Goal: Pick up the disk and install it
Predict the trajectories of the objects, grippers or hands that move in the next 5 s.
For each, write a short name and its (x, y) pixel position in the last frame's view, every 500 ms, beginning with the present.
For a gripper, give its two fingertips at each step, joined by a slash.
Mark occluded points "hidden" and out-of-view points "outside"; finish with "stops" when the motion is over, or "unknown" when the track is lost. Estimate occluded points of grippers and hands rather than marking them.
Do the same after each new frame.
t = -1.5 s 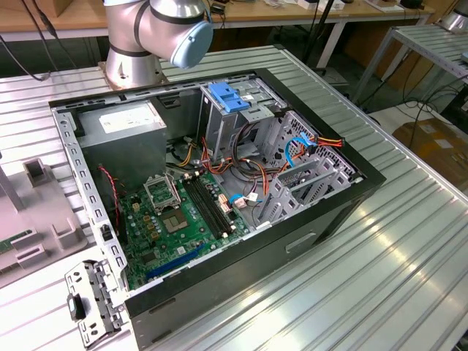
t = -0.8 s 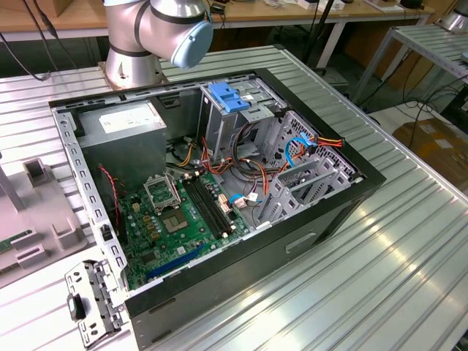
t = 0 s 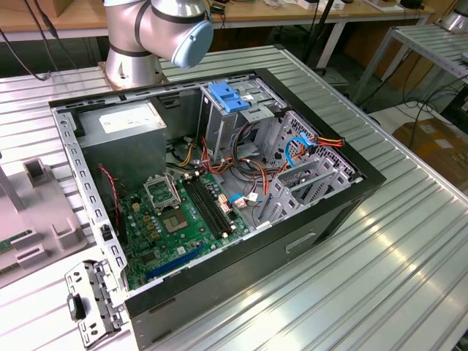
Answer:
hard disk in blue caddy: hidden hidden hidden hidden hidden hidden hidden (2, 95) (3, 88) (5, 81) (6, 74)

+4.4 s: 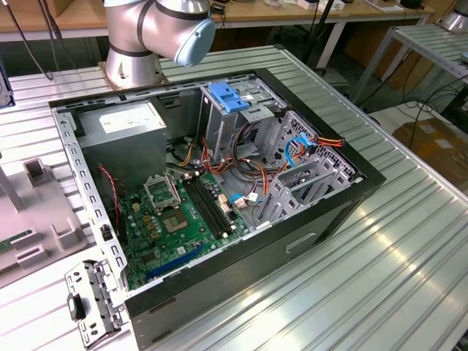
hard disk in blue caddy: (4, 82) (6, 75) (8, 69) (10, 63) (12, 58) (14, 56) (16, 53) (19, 52) (22, 51) stops

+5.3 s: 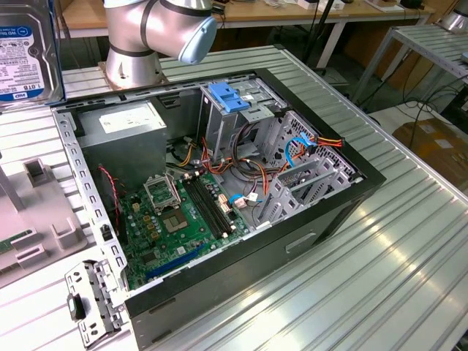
hard disk in blue caddy: (26, 53) (27, 53) (28, 54) (29, 54) (30, 55) (31, 56) (32, 56) (33, 57) stops
gripper: outside outside/(1, 58) outside/(3, 59) outside/(5, 59) outside/(7, 60) (1, 45)/(9, 60) (3, 46)/(11, 61) (4, 46)/(13, 62) (6, 47)/(15, 62) (8, 48)/(17, 63) (10, 48)/(19, 64)

